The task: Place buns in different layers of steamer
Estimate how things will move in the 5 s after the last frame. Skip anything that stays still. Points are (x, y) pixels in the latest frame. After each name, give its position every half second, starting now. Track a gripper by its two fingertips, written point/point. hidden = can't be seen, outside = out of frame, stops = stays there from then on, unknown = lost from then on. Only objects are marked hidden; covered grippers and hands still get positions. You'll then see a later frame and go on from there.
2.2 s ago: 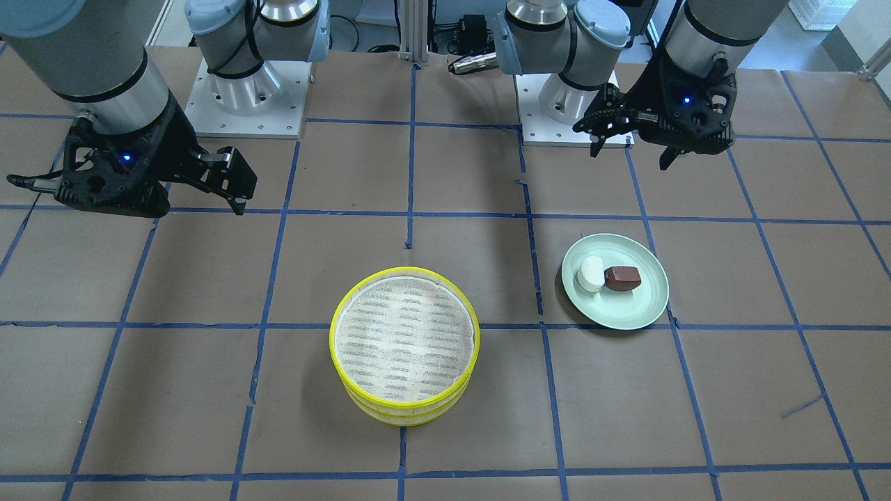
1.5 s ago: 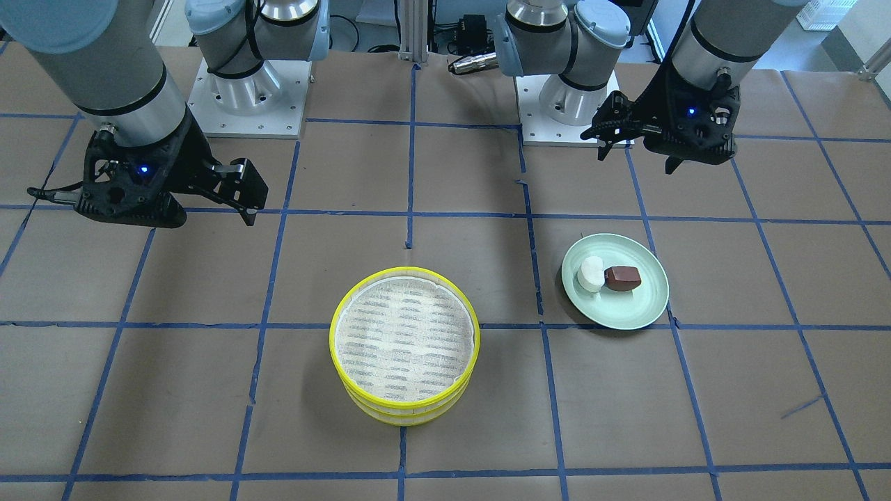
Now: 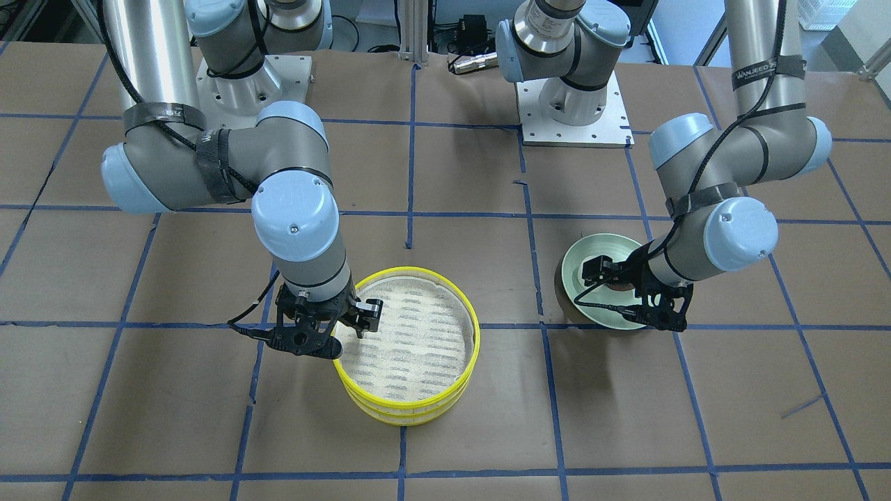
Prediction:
yellow-rimmed steamer layer: (405, 342) (408, 343) (399, 334) (321, 281) (253, 232) (231, 206) (234, 205) (236, 206) (238, 207) (238, 207) (246, 214)
white bun: (590, 274) hidden hidden hidden hidden hidden hidden hidden (447, 308) (441, 333) (437, 354)
robot's left gripper: (634, 291)/(589, 281) (615, 283)/(572, 276) (600, 282)/(556, 275) (600, 280)/(557, 273) (595, 272)/(554, 265) (595, 270)/(565, 266) (591, 277)/(587, 277) (564, 264)/(560, 264) (435, 310)/(431, 310) (425, 333)/(388, 329) (464, 344)/(407, 332)
robot's right gripper: (361, 333)/(313, 325) (339, 333)/(334, 332) (320, 306)/(314, 306) (226, 260)/(220, 260) (168, 225)/(161, 224) (143, 194)/(136, 193) (149, 194)/(142, 193) stops

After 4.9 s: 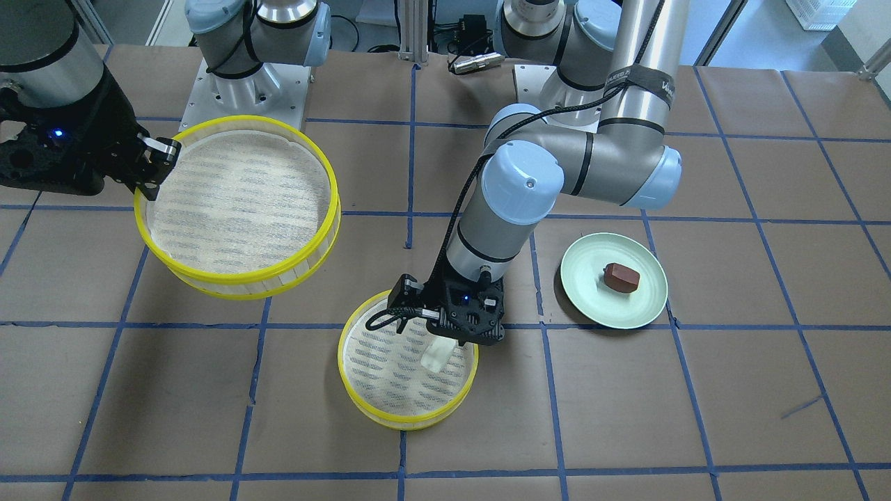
yellow-rimmed steamer layer: (238, 207) (289, 247) (341, 287) (392, 327) (400, 332) (408, 337) stops
brown bun: (622, 277) (622, 277) (622, 277) (622, 277) hidden hidden hidden (620, 283) (593, 285) (566, 287) (559, 288)
robot's left gripper: (457, 341)/(402, 330) (531, 348)/(476, 334) (611, 302)/(558, 296) (650, 276)/(600, 271) (647, 272)/(602, 268) (632, 274)/(608, 272) (639, 276)/(632, 275) (597, 272)/(589, 271) (559, 279)/(551, 279) stops
robot's right gripper: (150, 196)/(144, 196) (173, 206)/(167, 205) (260, 264)/(254, 263) (318, 303)/(312, 301) (338, 321)/(333, 319) (341, 318)/(336, 317) (342, 326)/(337, 325) stops

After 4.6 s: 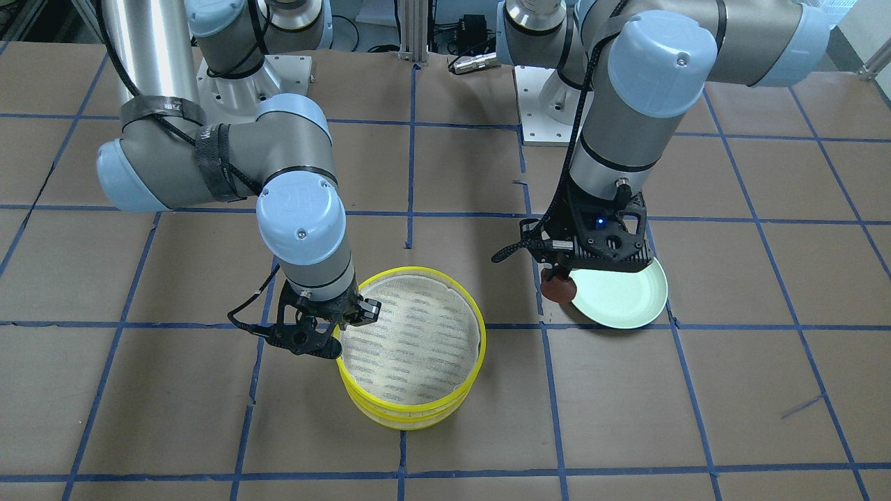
brown bun: (558, 288) (559, 288) (559, 288) (560, 289) (562, 293) (542, 300) (515, 308) (479, 314) (442, 320) (428, 313) (421, 302)
robot's left gripper: (559, 277)/(550, 277) (563, 271)/(555, 271) (562, 274)/(554, 273) (560, 280)/(552, 279) (561, 283)/(553, 283) (561, 290)/(554, 290) (518, 297)/(511, 297) (484, 298)/(477, 299) (445, 309)/(439, 310) (428, 317)/(400, 322) (452, 315)/(396, 317)
robot's right gripper: (341, 325)/(336, 324) (338, 326)/(333, 325) (339, 327)/(335, 326) (340, 329)/(335, 327) (345, 325)/(330, 321) (350, 321)/(324, 314) (349, 309)/(320, 301) (346, 306)/(314, 298) (276, 264)/(236, 256) (241, 194)/(171, 185) (244, 191)/(172, 184)

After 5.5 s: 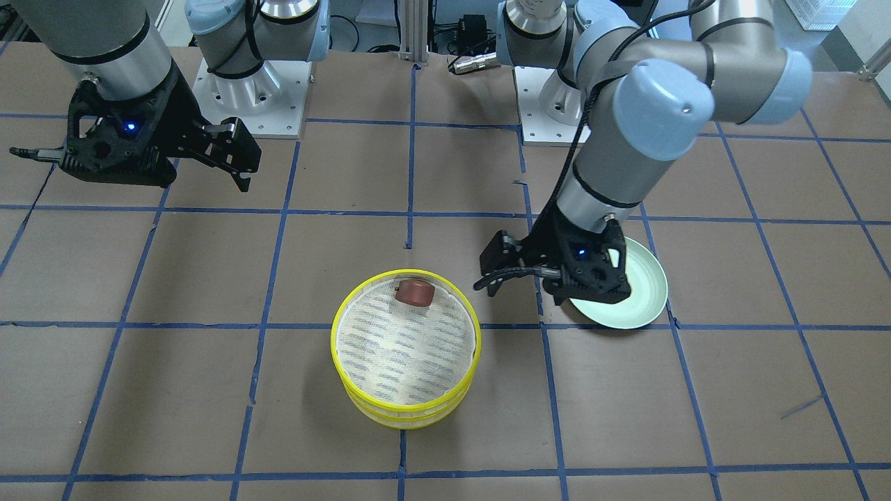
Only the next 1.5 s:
robot's left gripper: (544, 303)/(484, 295) (623, 204)/(560, 197) (628, 176)/(565, 170) (628, 174)/(565, 168)

